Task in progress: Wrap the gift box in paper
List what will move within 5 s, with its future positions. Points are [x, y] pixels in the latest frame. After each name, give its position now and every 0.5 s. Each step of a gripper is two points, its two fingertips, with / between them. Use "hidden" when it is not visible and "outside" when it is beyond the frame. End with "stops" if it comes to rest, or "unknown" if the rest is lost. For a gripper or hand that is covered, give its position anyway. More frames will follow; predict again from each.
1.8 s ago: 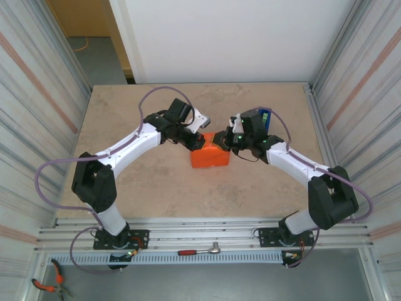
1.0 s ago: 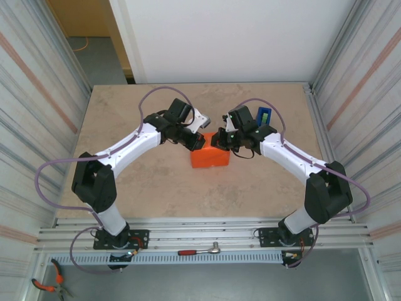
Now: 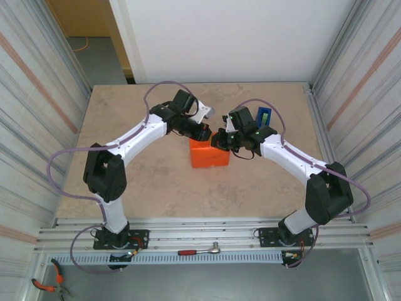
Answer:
robot's left gripper: [211, 137]/[211, 137] [210, 138]/[210, 138] [212, 131]/[213, 131] [212, 136]/[213, 136] [207, 137]/[208, 138] [205, 145]/[205, 145] stops

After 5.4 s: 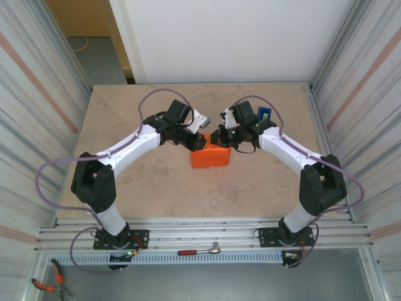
robot's left gripper: [205, 145]/[206, 146] [205, 145]/[206, 146] [205, 145]/[206, 145] [206, 144]/[206, 144] [206, 144]/[206, 144] [206, 144]/[206, 144] [206, 144]/[206, 144] [205, 143]/[206, 144] [194, 125]/[205, 128] [170, 142]/[188, 144] [169, 159]/[187, 163]
robot's right gripper: [210, 142]/[210, 142] [210, 149]/[210, 149] [211, 157]/[211, 157] [210, 154]/[210, 154] [217, 160]/[217, 160] [215, 156]/[215, 156] [210, 151]/[210, 151] [219, 150]/[219, 151] [215, 129]/[215, 130] [207, 134]/[207, 134] [218, 132]/[231, 136]

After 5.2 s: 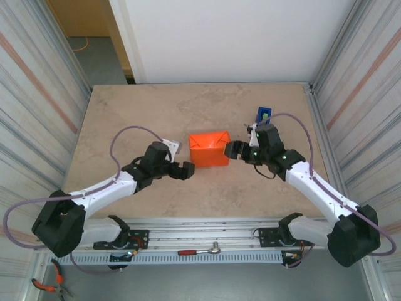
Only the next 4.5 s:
orange wrapped gift box: [209, 149] [209, 141] [208, 133] [207, 127] stops
robot's left gripper: [175, 160]/[193, 166] [180, 163]/[198, 169] [176, 136]/[194, 138] [160, 125]/[180, 127] [112, 126]/[135, 125] [117, 141]/[138, 141] [124, 141]/[145, 142] stops
robot's right gripper: [226, 149]/[241, 153] [230, 164]/[245, 168] [221, 135]/[235, 140] [235, 130]/[251, 137] [275, 132]/[297, 140] [279, 147]/[301, 152] [282, 138]/[302, 144] [266, 138]/[287, 139] stops

